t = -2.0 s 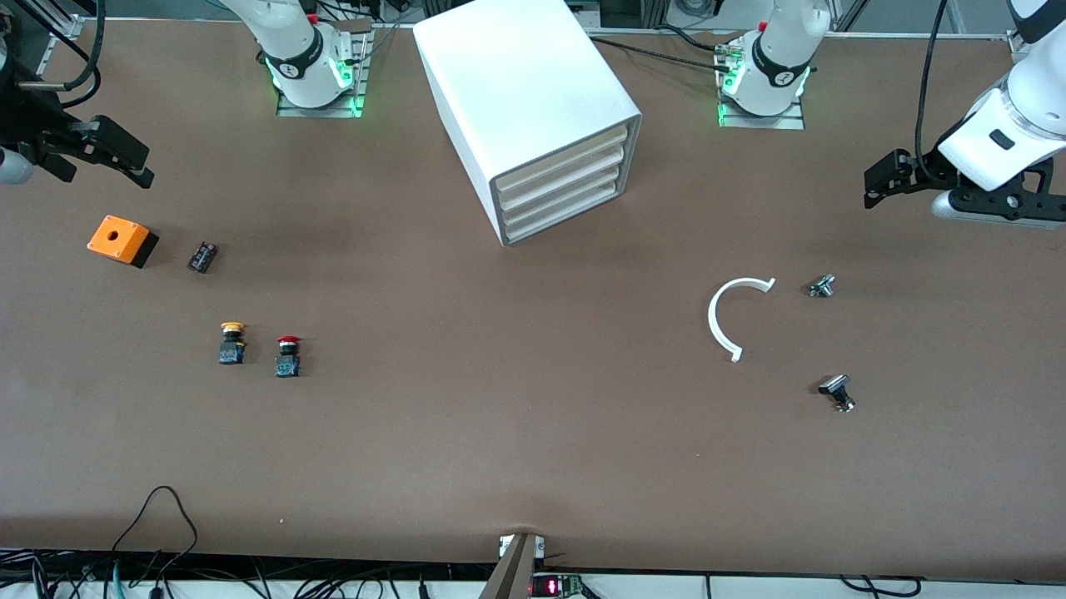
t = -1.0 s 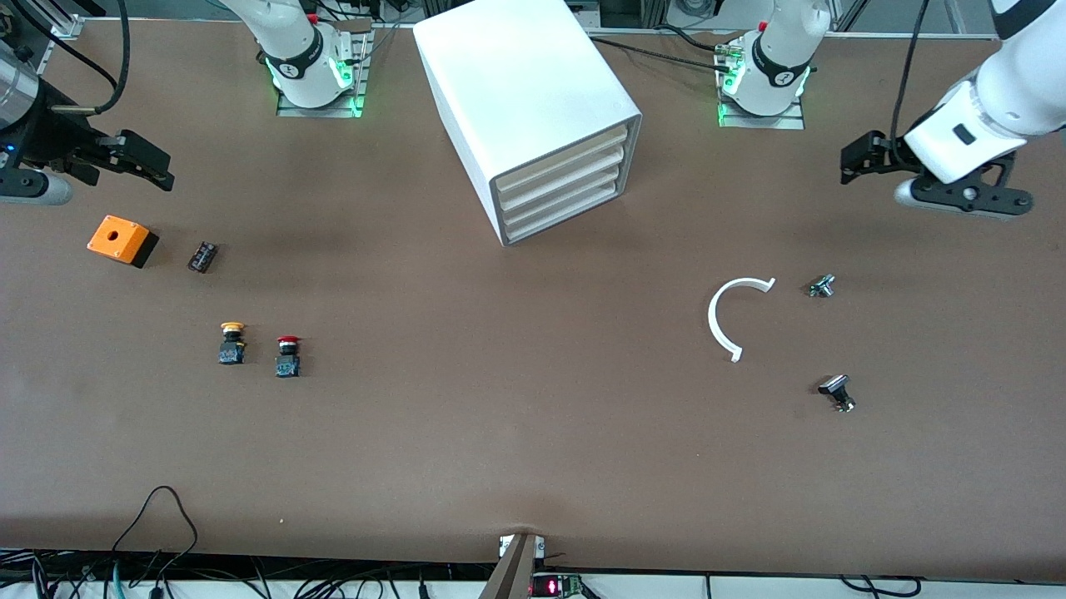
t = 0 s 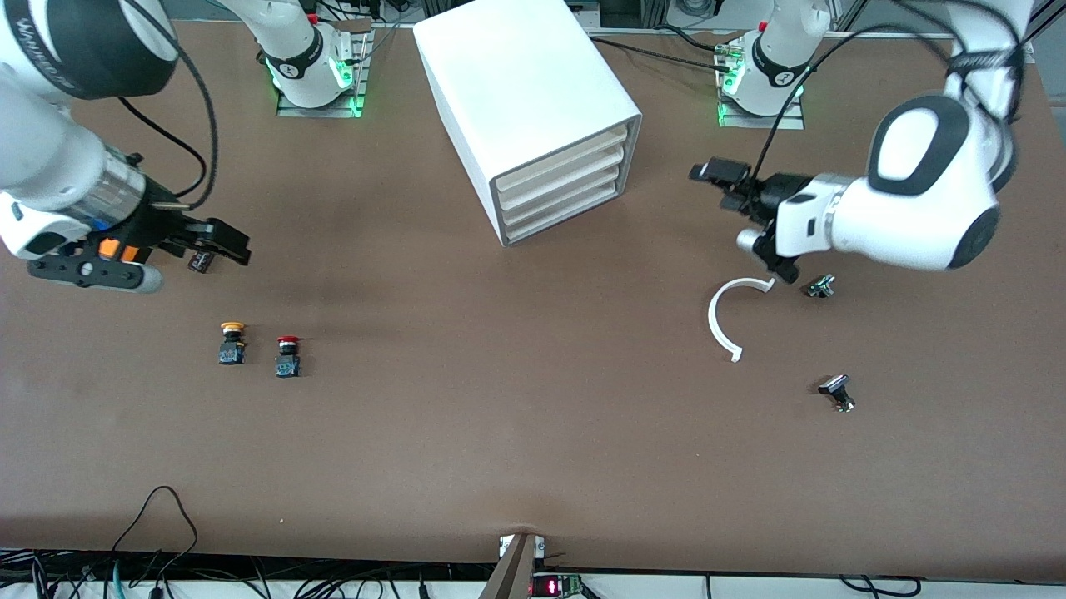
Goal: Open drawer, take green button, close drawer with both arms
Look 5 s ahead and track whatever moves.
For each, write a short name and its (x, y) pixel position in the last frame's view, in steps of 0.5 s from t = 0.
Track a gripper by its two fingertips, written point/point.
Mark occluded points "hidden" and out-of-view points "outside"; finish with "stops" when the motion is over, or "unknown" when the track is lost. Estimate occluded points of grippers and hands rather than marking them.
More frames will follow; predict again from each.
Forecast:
white drawer: (546, 180) (546, 180) (546, 180) (546, 180) (546, 180) (554, 190) (566, 209) (579, 227) stops
robot's left gripper: (691, 174)/(718, 201) (642, 190)/(653, 218) (617, 194)/(621, 220) (592, 186)/(594, 203) (584, 186)/(584, 190) (585, 189)/(585, 192) (597, 216)/(598, 219) (623, 248)/(624, 251) (637, 255)/(643, 267) (671, 263)/(698, 274) (709, 270)/(754, 269)
robot's right gripper: (186, 252)/(244, 260) (231, 266)/(287, 282) (278, 269)/(330, 292) (329, 262)/(378, 290) (366, 254)/(412, 287) (395, 266)/(439, 301) (435, 277)/(477, 313) (475, 281)/(514, 317) (538, 254)/(577, 285) (562, 233)/(598, 262) (565, 230)/(599, 258)

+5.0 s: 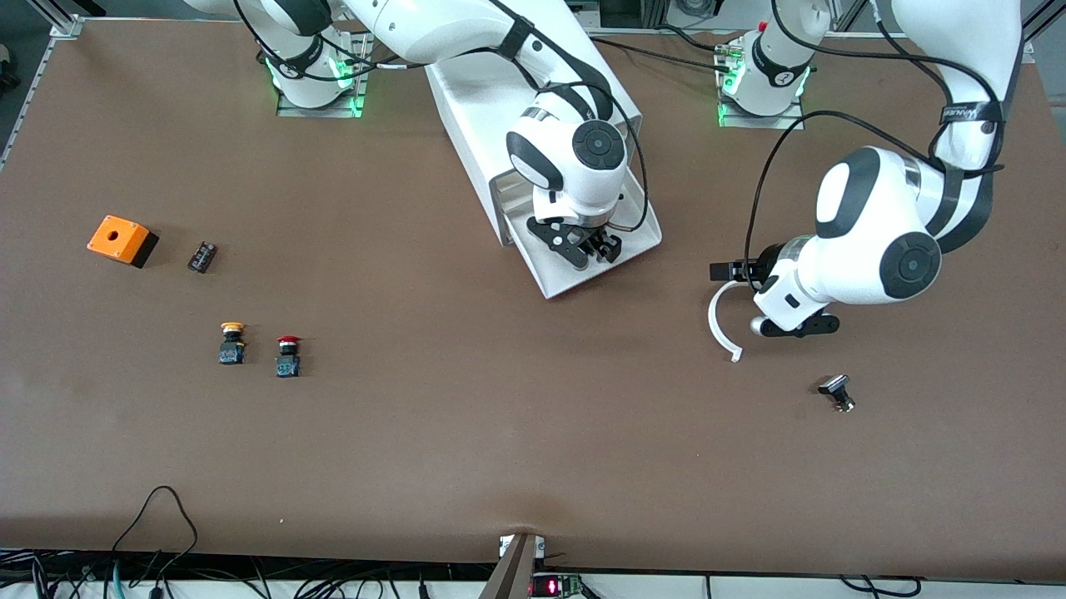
white drawer: (580, 228) (580, 228) (580, 228) (580, 228) (580, 228) (580, 228) (571, 216) (560, 200) (550, 184) stops
green push button: (583, 243) (582, 244) (568, 260) (503, 282) (394, 313) (330, 345) (321, 353) stops
robot's left gripper: (713, 271)/(759, 269) (740, 278)/(796, 272) (737, 295)/(790, 285) (699, 312)/(747, 299) (634, 306)/(674, 291) (600, 287)/(637, 271) (583, 263)/(622, 248) (569, 241)/(609, 227) (554, 222)/(593, 209) (551, 219)/(590, 205) (547, 214)/(587, 201)
robot's right gripper: (565, 231)/(599, 258) (575, 234)/(594, 248) (572, 249)/(587, 261) (491, 279)/(511, 289) (377, 295)/(399, 299) (311, 334)/(332, 335) (316, 344)/(335, 345) (297, 352)/(335, 354) (232, 339)/(286, 339) (178, 300)/(239, 301) (123, 231)/(188, 235)

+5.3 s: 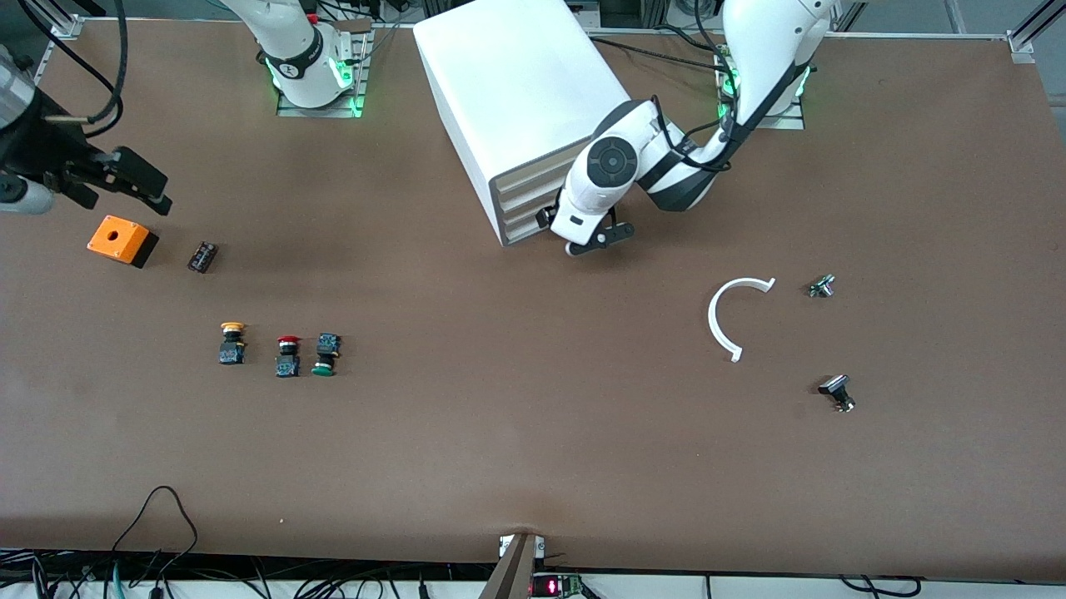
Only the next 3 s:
robot's left gripper: (550, 222)/(589, 208) (593, 244)/(638, 229) (688, 266)/(740, 258) (789, 258)/(853, 265) (892, 239)/(961, 248) (889, 210)/(957, 219) (890, 210)/(959, 218)
robot's right gripper: (96, 202)/(163, 208) (97, 166)/(163, 174) (83, 171)/(147, 181) (78, 177)/(143, 187) (73, 206)/(139, 215) stops

